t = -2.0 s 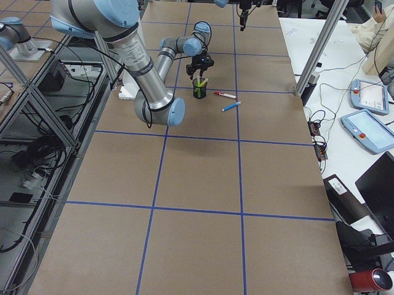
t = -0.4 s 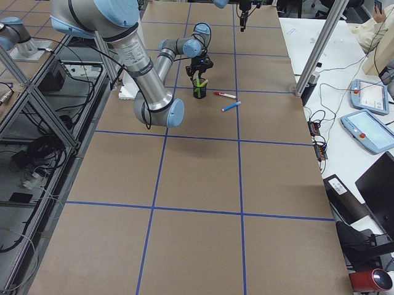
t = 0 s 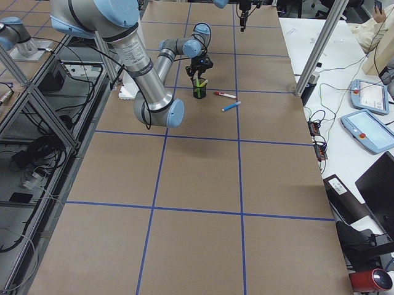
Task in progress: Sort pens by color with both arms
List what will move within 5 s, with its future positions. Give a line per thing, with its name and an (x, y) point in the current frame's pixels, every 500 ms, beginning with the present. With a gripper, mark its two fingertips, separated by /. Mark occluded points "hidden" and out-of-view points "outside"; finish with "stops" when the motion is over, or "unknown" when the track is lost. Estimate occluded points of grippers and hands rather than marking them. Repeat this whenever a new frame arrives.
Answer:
green highlighter pen: (198, 87) (198, 87) (198, 87) (197, 88) (198, 83) (199, 75) (207, 69) (216, 62) (224, 63) (232, 70) (234, 76)
robot's left gripper: (243, 30)/(241, 32) (243, 30)/(241, 32) (242, 31)/(241, 33) (242, 31)/(240, 34) (242, 32)/(240, 34) (241, 32)/(240, 35) (239, 34)/(238, 37) (238, 35)/(237, 38) (234, 33)/(232, 36) (231, 32)/(229, 34) (230, 32)/(229, 34)
robot's right gripper: (198, 79)/(192, 81) (197, 79)/(192, 81) (196, 80)/(192, 81) (196, 81)/(193, 81) (196, 78)/(194, 78) (198, 69)/(196, 70) (200, 56)/(198, 57) (209, 53)/(207, 54) (220, 54)/(219, 56) (227, 64)/(227, 66) (229, 73)/(229, 74)

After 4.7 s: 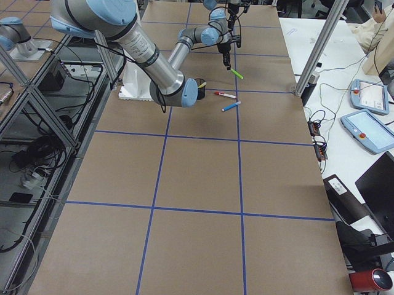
green highlighter pen: (236, 73) (233, 79) (231, 85) stops
robot's left gripper: (230, 31)/(229, 34) (230, 32)/(229, 34) (230, 32)/(229, 35) (230, 32)/(229, 35) (231, 33)/(230, 35) (227, 39)/(227, 41) (216, 53)/(215, 55) (204, 67)/(203, 69) (202, 75)/(200, 78) (208, 77)/(206, 80) (206, 80)/(204, 83)
robot's right gripper: (229, 68)/(229, 70) (229, 76)/(229, 77) (228, 75)/(228, 77) (228, 71)/(228, 77) (227, 64)/(229, 71) (231, 70)/(234, 79) (238, 78)/(242, 88) (240, 81)/(244, 91) stops

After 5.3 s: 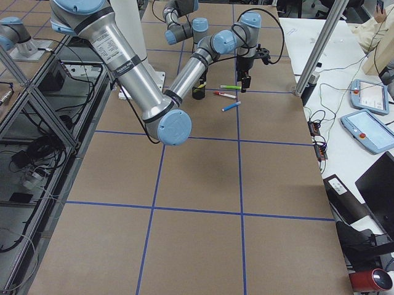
yellow highlighter pen: (200, 87) (200, 87) (200, 87) (200, 87) (200, 87) (200, 87) (200, 87) (201, 83) (202, 79) (212, 68) (222, 57)
robot's left gripper: (204, 82)/(202, 85) (205, 82)/(203, 86) (207, 82)/(205, 85) (207, 82)/(205, 85) (207, 82)/(205, 85) (207, 82)/(205, 85) (207, 83)/(205, 84) (207, 81)/(206, 83) (209, 73)/(208, 75) (214, 63)/(213, 64) (227, 50)/(227, 51)

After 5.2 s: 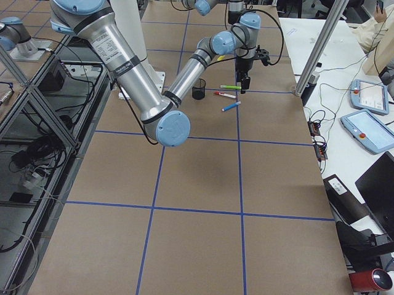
yellow highlighter pen: (225, 54) (235, 57) (235, 62) (229, 69) (228, 72) (227, 74) (226, 75) (225, 77) (226, 78) stops
robot's left gripper: (233, 47)/(232, 49) (246, 49)/(246, 51) (248, 57)/(248, 58) (239, 66)/(239, 67) (234, 70)/(234, 71) (235, 70)/(235, 72) (235, 73)/(235, 74) (234, 74)/(234, 75) (235, 72)/(235, 76) (239, 61)/(239, 67) (240, 41)/(241, 46)

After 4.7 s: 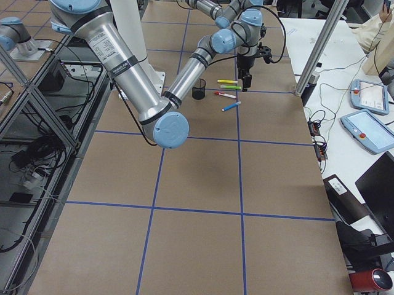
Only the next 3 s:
robot's left gripper: (241, 52)/(241, 58) (239, 32)/(239, 37) (241, 13)/(240, 18) (244, 0)/(241, 6) outside/(239, 1) outside outside
robot's right gripper: (240, 79)/(244, 91) (244, 87)/(248, 100) (258, 104)/(262, 117) (270, 124)/(274, 140) (264, 144)/(268, 162) (247, 156)/(250, 175) (236, 157)/(239, 177)

